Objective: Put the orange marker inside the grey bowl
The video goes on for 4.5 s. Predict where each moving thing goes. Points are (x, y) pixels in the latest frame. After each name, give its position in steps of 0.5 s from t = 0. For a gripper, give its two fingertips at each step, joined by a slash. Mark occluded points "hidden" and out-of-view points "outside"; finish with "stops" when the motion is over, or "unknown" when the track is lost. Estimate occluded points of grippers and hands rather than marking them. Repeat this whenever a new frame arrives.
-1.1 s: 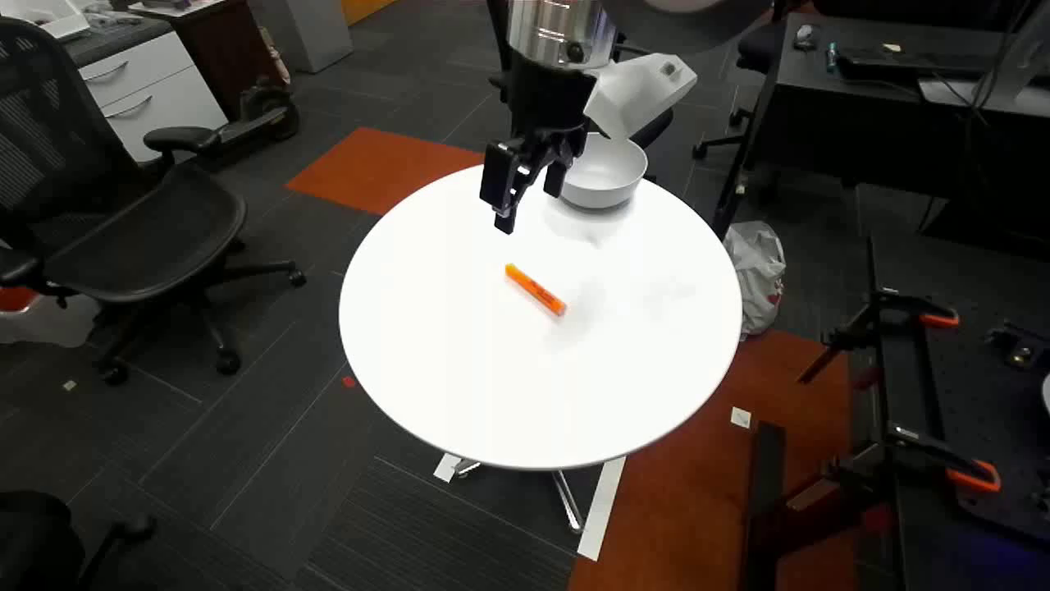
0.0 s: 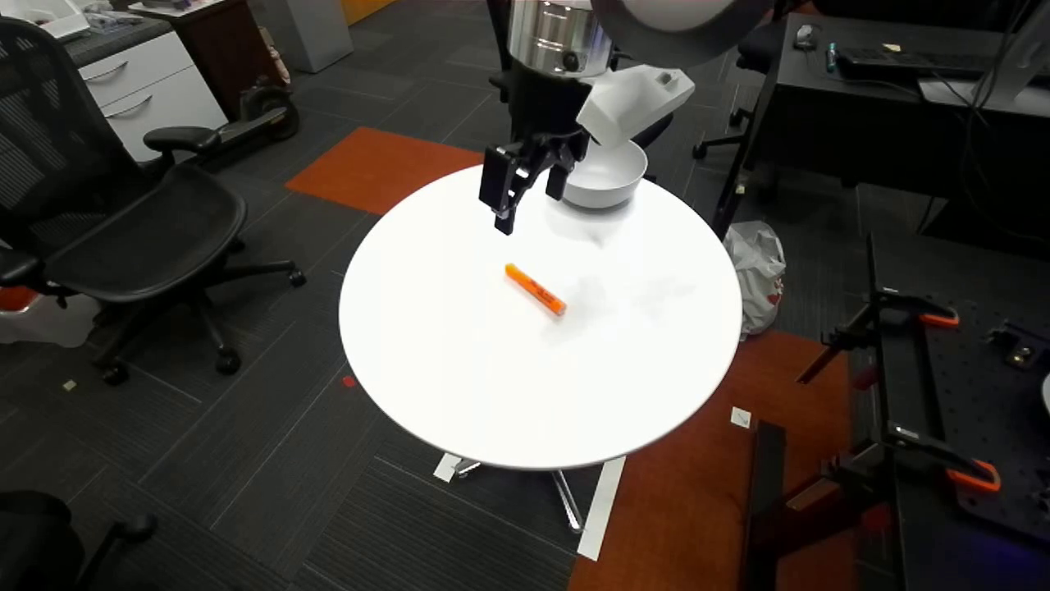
orange marker: (535, 289) (535, 289) (535, 289) (536, 286) (537, 283) (543, 261) (558, 200) (572, 140) (589, 144) (599, 177)
gripper: (550, 196)/(504, 228) (556, 226)/(510, 257) (557, 246)/(511, 276) (554, 262)/(517, 288) (543, 278)/(531, 286) (532, 259)/(522, 265) (525, 154)/(514, 156) (564, 105)/(553, 105) (592, 113)/(580, 112) (601, 121)/(561, 117)

